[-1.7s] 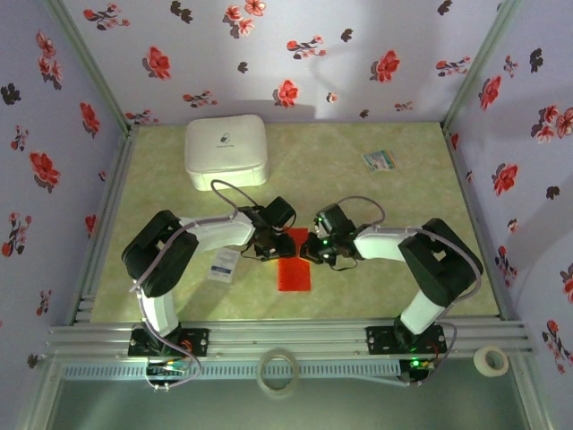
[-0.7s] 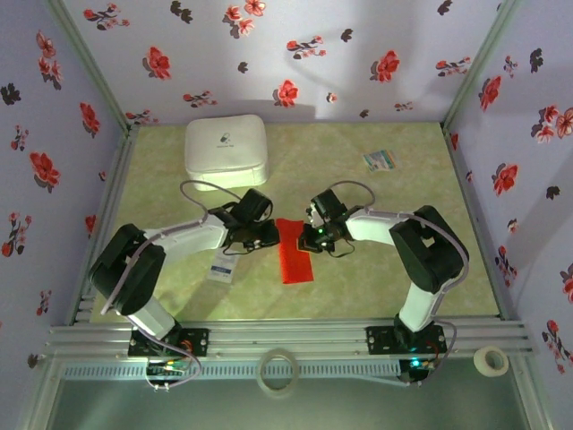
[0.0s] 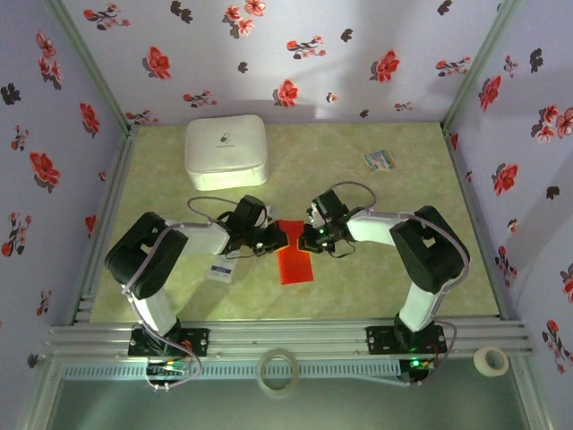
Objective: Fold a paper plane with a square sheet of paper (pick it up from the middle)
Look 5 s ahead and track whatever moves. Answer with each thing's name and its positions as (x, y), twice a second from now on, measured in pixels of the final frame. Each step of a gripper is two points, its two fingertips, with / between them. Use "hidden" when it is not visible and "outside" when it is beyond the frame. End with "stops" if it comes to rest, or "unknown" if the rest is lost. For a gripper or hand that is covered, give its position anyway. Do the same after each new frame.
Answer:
robot's left gripper: (289, 244)/(289, 244) (285, 247)/(285, 247) (285, 236)/(285, 236) (282, 230)/(282, 230) (280, 228)/(280, 228) (274, 220)/(274, 220) (272, 206)/(272, 206) (286, 252)/(286, 252) (284, 259)/(284, 259) (278, 257)/(278, 257) (287, 261)/(287, 261)

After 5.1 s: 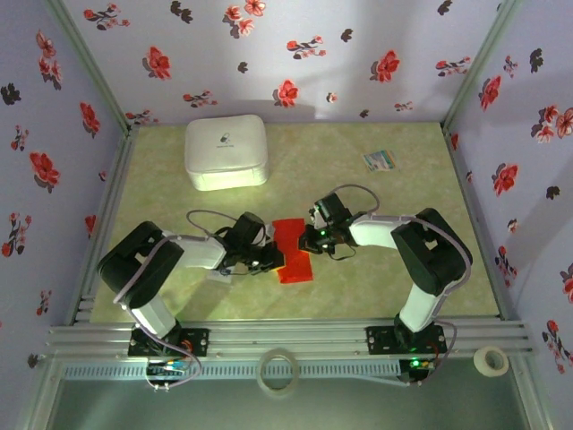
robot's left gripper: (285, 265)/(285, 265) (282, 268)/(282, 268) (279, 267)/(279, 267) (285, 272)/(285, 272) (280, 278)/(280, 278) (279, 274)/(279, 274) (283, 279)/(283, 279) (276, 287)/(276, 287) (278, 242)/(278, 242) (283, 244)/(283, 244) (282, 243)/(283, 243)

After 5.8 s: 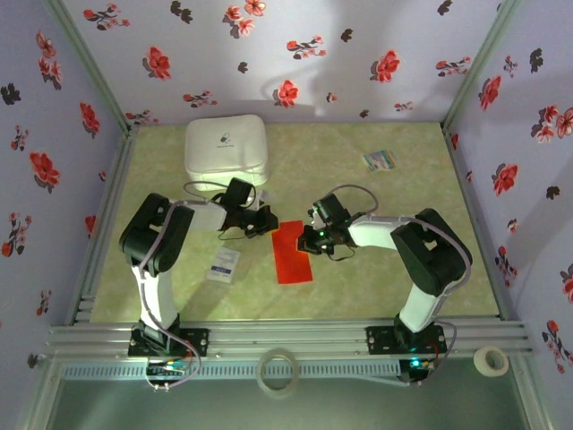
robot's left gripper: (279, 227)/(279, 227) (275, 224)/(275, 224) (268, 220)/(268, 220) (279, 220)/(280, 220) (285, 225)/(287, 225) (285, 228)/(287, 227) (285, 228)/(287, 227) (285, 228)/(287, 227) (285, 228)/(287, 227) (285, 227)/(288, 226) (277, 212)/(286, 210)
robot's right gripper: (300, 249)/(300, 249) (300, 248)/(300, 248) (300, 248)/(300, 248) (304, 238)/(312, 240) (311, 259)/(321, 264) (307, 260)/(316, 266) (303, 264)/(312, 270) (299, 256)/(308, 263) (299, 250)/(306, 256) (301, 252)/(303, 253) (306, 250)/(306, 250)

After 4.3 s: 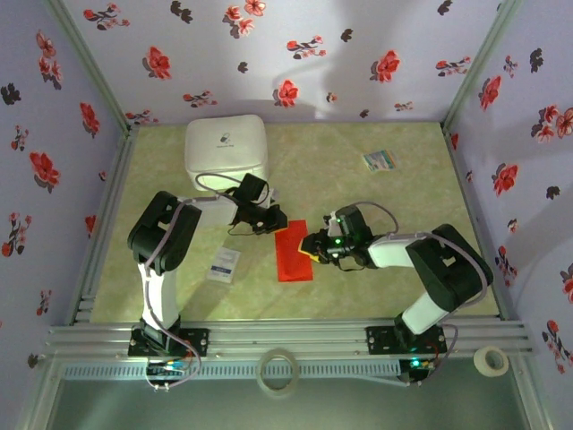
red folded paper: (294, 251) (293, 250) (304, 244) (305, 242) (303, 241) stops
robot's left gripper: (285, 228)/(288, 227) (282, 215)/(290, 213) (276, 224)/(286, 223) (283, 235)/(294, 237) (282, 242)/(293, 246) (301, 253)/(310, 269) (303, 253)/(310, 270) (307, 253)/(313, 265) (307, 255)/(310, 261) (309, 257)/(309, 257) (303, 245)/(303, 245)
robot's right gripper: (300, 248)/(304, 252) (303, 252)/(303, 252) (313, 247)/(313, 247) (315, 246)/(316, 247) (306, 239)/(308, 241) (308, 242)/(309, 243) (307, 240)/(309, 243) (307, 240)/(309, 243) (307, 240)/(310, 243) (308, 241)/(310, 243) (318, 237)/(326, 244)

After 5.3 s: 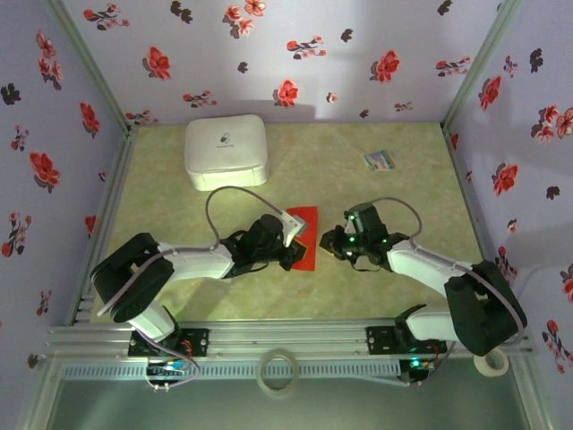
robot's right gripper: (320, 244)/(323, 246) (310, 260)/(310, 260) (318, 263)/(318, 263) (322, 263)/(323, 263) (314, 255)/(315, 256) (318, 259)/(319, 259) (320, 260)/(321, 260) (321, 260)/(322, 261) (321, 259)/(322, 260) (316, 259)/(317, 260) (317, 260)/(317, 260)

